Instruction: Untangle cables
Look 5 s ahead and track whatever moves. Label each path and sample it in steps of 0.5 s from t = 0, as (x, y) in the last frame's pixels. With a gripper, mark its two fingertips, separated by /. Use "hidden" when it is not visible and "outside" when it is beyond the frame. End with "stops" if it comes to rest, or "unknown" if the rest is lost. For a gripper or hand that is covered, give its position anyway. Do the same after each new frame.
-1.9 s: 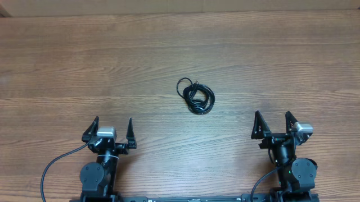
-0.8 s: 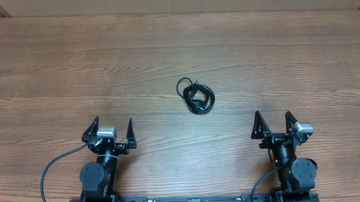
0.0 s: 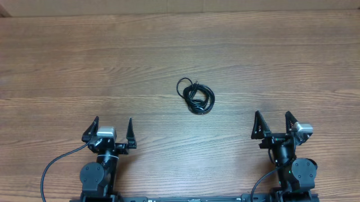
robot's left gripper: (99, 118)/(130, 119) (99, 118)/(130, 119) (99, 118)/(130, 119) (100, 122)/(130, 123) (96, 118)/(127, 118) (98, 117)/(130, 117) (106, 114)/(136, 112) (104, 87)/(135, 85) (147, 74)/(175, 76) (170, 93)/(193, 91) (182, 99)/(190, 98)
robot's right gripper: (259, 112)/(286, 112) (259, 112)/(286, 112) (259, 112)/(286, 112) (257, 114)/(283, 116) (260, 110)/(287, 114) (260, 96)/(290, 103) (260, 90)/(290, 98) stops

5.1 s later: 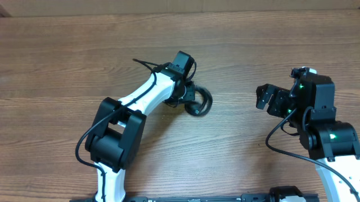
black cable: (197, 100) (200, 100) (206, 100) (211, 101) (207, 106) (190, 109) (186, 106) (203, 106) (203, 105) (201, 103) (205, 102)
black cable with large USB plug: (197, 100) (201, 98) (205, 99) (210, 100) (194, 99) (163, 92) (160, 82) (198, 93) (200, 93) (196, 93) (201, 93)
black cable with slim silver plugs: (193, 96) (197, 94) (203, 91) (209, 89) (191, 90) (157, 87) (164, 70) (202, 79) (206, 80) (202, 76) (209, 75)
robot's left gripper: (185, 99)/(187, 99) (189, 89)/(190, 89) (198, 81)/(199, 81) (209, 82)/(209, 82) (194, 89)/(194, 89) (155, 82)/(155, 82) (168, 67)/(168, 67) (198, 72)/(198, 72) (199, 74)/(199, 74) (198, 69)/(198, 69) (204, 68)/(204, 68)
robot's right gripper: (260, 90)/(289, 98) (246, 93)/(273, 99) (225, 87)/(241, 92) (232, 88)/(234, 89) (243, 96)/(243, 96) (274, 104)/(274, 104) (232, 88)/(245, 91) (213, 89)/(223, 88) (227, 86)/(227, 86) (214, 96)/(226, 98) (214, 93)/(216, 93)

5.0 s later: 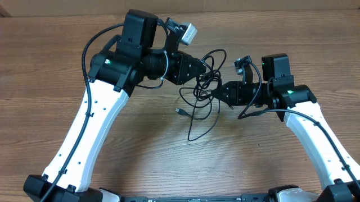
black cable: (205, 102) (218, 108) (239, 107) (251, 99) (313, 102) (333, 107) (340, 97) (340, 114) (344, 114) stops
black cable with large USB plug: (201, 93) (196, 98) (148, 97) (165, 98) (165, 98) (165, 98) (165, 98) (165, 98) (170, 96) (173, 99) (173, 99)
black cable with slim silver plugs: (209, 75) (192, 82) (128, 98) (152, 91) (151, 91) (151, 92) (150, 92) (151, 91) (171, 87) (174, 90) (174, 90)
robot's left gripper: (204, 68)/(204, 68) (174, 85)/(174, 85) (128, 74)/(128, 74) (151, 79)/(152, 79) (150, 79)/(150, 79) (150, 79)/(150, 79) (150, 80)/(150, 80) (150, 80)/(150, 80) (168, 63)/(174, 64) (142, 83)/(159, 84) (116, 84)/(141, 77)
robot's right gripper: (214, 93)/(216, 93) (249, 100)/(249, 100) (280, 95)/(280, 95) (289, 66)/(289, 66) outside outside outside outside (323, 49)/(340, 64) (265, 58)/(287, 66) (208, 76)/(232, 74)

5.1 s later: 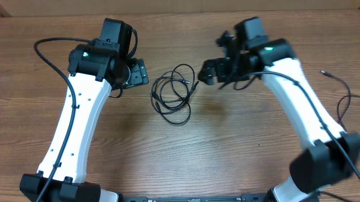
black cable with large USB plug: (173, 99) (173, 99) (174, 101) (199, 68) (232, 70) (224, 76) (218, 82) (214, 87) (211, 91) (207, 92) (201, 90)
black cable with slim silver plugs: (174, 90) (174, 90) (175, 91) (200, 63) (213, 58) (211, 62) (205, 66) (185, 72) (165, 77) (156, 79) (155, 79)
robot's left gripper: (116, 84)/(142, 77) (116, 84)/(142, 77) (116, 84)/(142, 77) (115, 84)/(143, 76) (145, 71)/(171, 70) (175, 72)/(187, 76) (173, 63)/(190, 70) (176, 71)/(177, 71) (126, 71)/(127, 71) (124, 68)/(124, 68) (125, 57)/(125, 57)
robot's right gripper: (200, 78)/(224, 74) (183, 77)/(202, 73) (195, 83)/(195, 83) (220, 12)/(220, 12) (216, 5)/(216, 5) (214, 7)/(214, 7) (214, 18)/(214, 18) (212, 22)/(212, 22) (298, 22)/(298, 22) (307, 25)/(307, 26) (239, 43)/(260, 45)

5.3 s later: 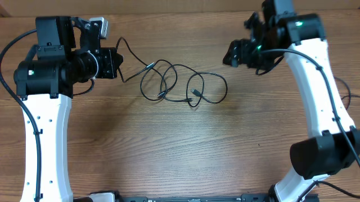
black cable with large USB plug: (198, 89) (198, 89) (198, 89) (209, 88) (259, 85) (309, 82) (327, 93) (338, 108) (338, 112) (331, 109) (326, 108)
black cable with slim silver plugs: (154, 79) (154, 79) (154, 79) (151, 78) (138, 74) (124, 69) (149, 73) (183, 79) (191, 86) (181, 92) (175, 96)
robot's left gripper: (121, 59)/(122, 59) (121, 59)/(121, 59) (121, 59)/(121, 59) (121, 60)/(121, 60) (109, 64)/(109, 64) (80, 67)/(80, 67) (108, 65)/(108, 65) (157, 63)/(157, 63) (157, 66)/(158, 66) (161, 65)/(164, 67) (135, 70)/(153, 73)
robot's right gripper: (224, 65)/(245, 67) (199, 85)/(216, 83) (199, 84)/(208, 84) (204, 91)/(205, 92) (240, 78)/(240, 78) (329, 42)/(329, 42) outside outside outside (333, 43)/(355, 64) (261, 47)/(287, 57)

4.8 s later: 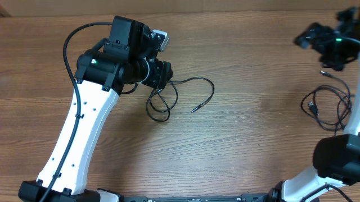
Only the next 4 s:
black cable with slim silver plugs: (175, 96) (174, 95) (174, 95) (174, 95) (174, 96) (172, 97) (177, 94) (194, 81) (225, 73)
robot's left gripper: (153, 69)/(169, 74) (95, 74)/(119, 69) (85, 78)/(110, 70) (84, 79)/(109, 71) (86, 80)/(111, 72) stops
robot's right gripper: (291, 43)/(315, 57) (219, 57)/(246, 58) (168, 76)/(193, 68) (152, 83)/(176, 74) (158, 86)/(182, 81) (161, 84)/(185, 86) (179, 88)/(181, 88) (197, 78)/(198, 78) (237, 61)/(237, 61)

